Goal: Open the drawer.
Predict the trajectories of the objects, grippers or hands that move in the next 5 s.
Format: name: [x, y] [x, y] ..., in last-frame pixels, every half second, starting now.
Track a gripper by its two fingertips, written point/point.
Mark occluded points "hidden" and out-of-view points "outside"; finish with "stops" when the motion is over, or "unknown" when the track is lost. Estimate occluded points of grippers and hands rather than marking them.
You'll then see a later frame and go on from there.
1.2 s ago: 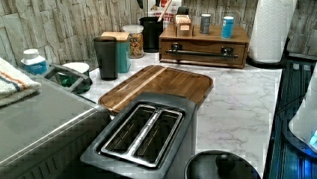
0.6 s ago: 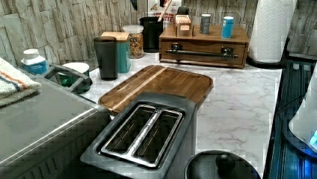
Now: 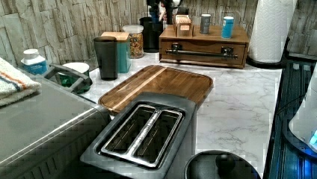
black robot gripper: [154, 23]/[157, 15] [170, 35]/[172, 26] [182, 37]/[184, 29] [179, 41]/[182, 33] [188, 45]/[190, 37] [191, 48]/[193, 39] [190, 50]/[192, 42] [190, 54]/[192, 45] [190, 61]/[193, 51] [191, 65]/[193, 55] [193, 64]/[195, 54]

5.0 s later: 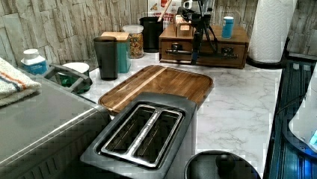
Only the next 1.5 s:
wooden drawer with metal handle: [204, 46] [203, 48] [201, 57] [200, 63]
black robot gripper: [193, 64]/[195, 54] [188, 67]/[190, 58] [184, 77]/[187, 69] [183, 87]/[186, 78]

